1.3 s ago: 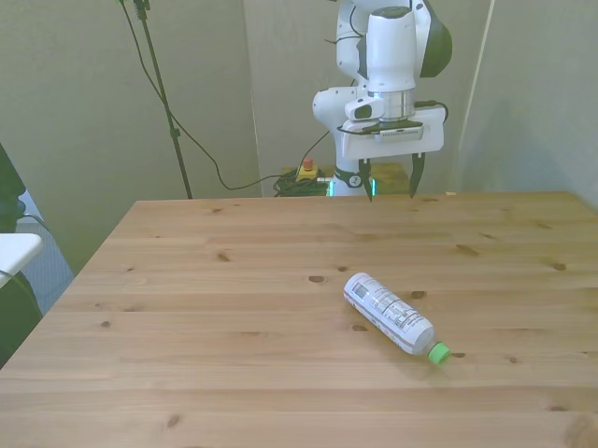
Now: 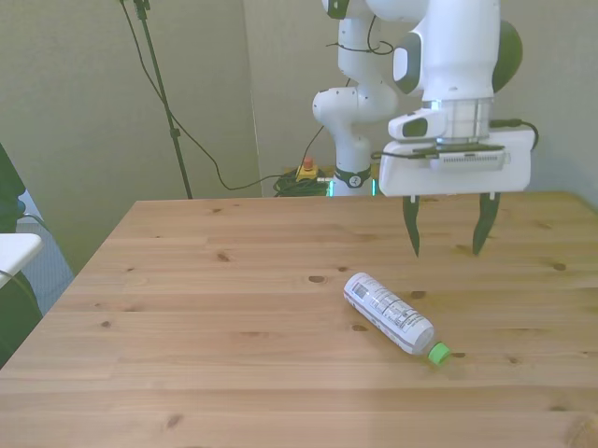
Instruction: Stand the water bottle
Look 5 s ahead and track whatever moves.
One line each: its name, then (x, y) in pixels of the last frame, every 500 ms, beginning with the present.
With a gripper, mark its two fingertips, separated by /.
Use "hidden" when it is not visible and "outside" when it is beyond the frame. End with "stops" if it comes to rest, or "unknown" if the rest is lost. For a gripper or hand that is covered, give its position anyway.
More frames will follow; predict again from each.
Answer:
plastic water bottle with green cap: (392, 315) (392, 315) (392, 315) (392, 315) (393, 314) (397, 312) (434, 297) (457, 269) (402, 269) (397, 283) (373, 310)
robot gripper: (418, 258)/(476, 256) (412, 292)/(470, 291) (406, 327)/(464, 325) (401, 362)/(458, 360) (402, 363)/(446, 362) (405, 364)/(435, 365) (441, 337)/(472, 339) (460, 278)/(496, 275) (377, 247)/(410, 242) (374, 249)/(406, 245) (349, 277)/(381, 277)

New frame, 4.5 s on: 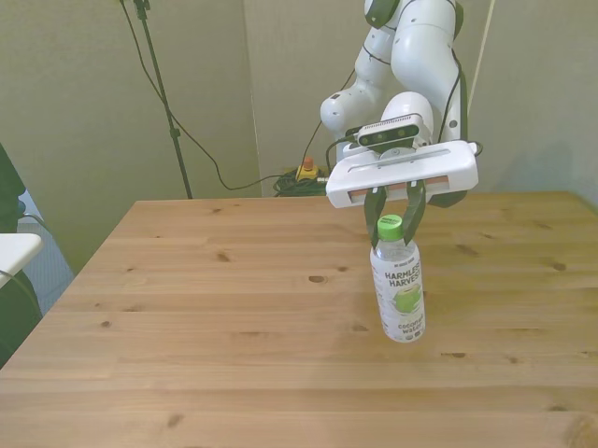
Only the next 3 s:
plastic water bottle with green cap: (397, 283) (373, 310) (363, 326) (357, 325) (354, 324) (356, 315) (356, 315)
robot gripper: (374, 249)/(406, 245) (349, 277)/(381, 277) (342, 296)/(372, 299) (341, 292)/(385, 296) (342, 283)/(404, 287) (379, 228)/(454, 221) (402, 216)/(475, 208)

